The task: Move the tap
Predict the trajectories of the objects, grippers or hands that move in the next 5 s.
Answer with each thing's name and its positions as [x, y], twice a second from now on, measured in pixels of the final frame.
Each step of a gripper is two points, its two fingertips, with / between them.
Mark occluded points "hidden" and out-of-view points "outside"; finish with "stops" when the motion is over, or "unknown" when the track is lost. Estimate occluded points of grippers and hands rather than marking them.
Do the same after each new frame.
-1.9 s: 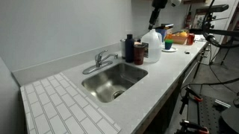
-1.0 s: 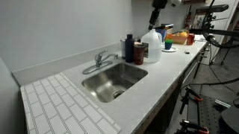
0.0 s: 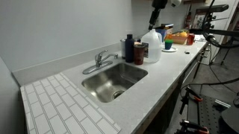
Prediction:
gripper: [153, 25]/[150, 29] [152, 25]/[150, 30] [152, 25]/[150, 30] [151, 26]/[149, 31] [138, 29]/[136, 33] [128, 37]/[125, 41] [124, 42]/[121, 46] [124, 42]/[120, 46] [120, 49]/[115, 54] [115, 48]/[111, 53] [112, 45]/[106, 50]

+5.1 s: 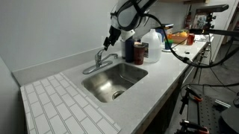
gripper: [112, 45]/[105, 50] [111, 44]/[104, 48] [115, 45]/[108, 49] [114, 49]/[108, 53] [110, 48]/[104, 53] [106, 45]/[100, 49] [104, 45]/[98, 50] [106, 45]/[99, 50] [108, 45]/[100, 49] [108, 51]/[100, 55] [111, 57]/[104, 61]

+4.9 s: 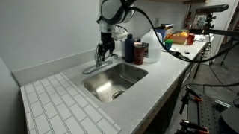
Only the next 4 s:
dark blue bottle: [130, 49] [130, 49] [130, 49] [130, 49] [132, 50] [134, 52] stops
white tumbler: [125, 49] [125, 49] [125, 49] [125, 49] [123, 49] [121, 48] [118, 50] [115, 52] [112, 54]
gripper: [110, 56]/[103, 60] [114, 58]/[107, 63] [116, 56]/[109, 62] [119, 52]/[113, 60] [135, 42]/[129, 48] [135, 36]/[129, 41] [129, 37]/[122, 41] [129, 30]/[122, 34] [128, 26]/[120, 30]

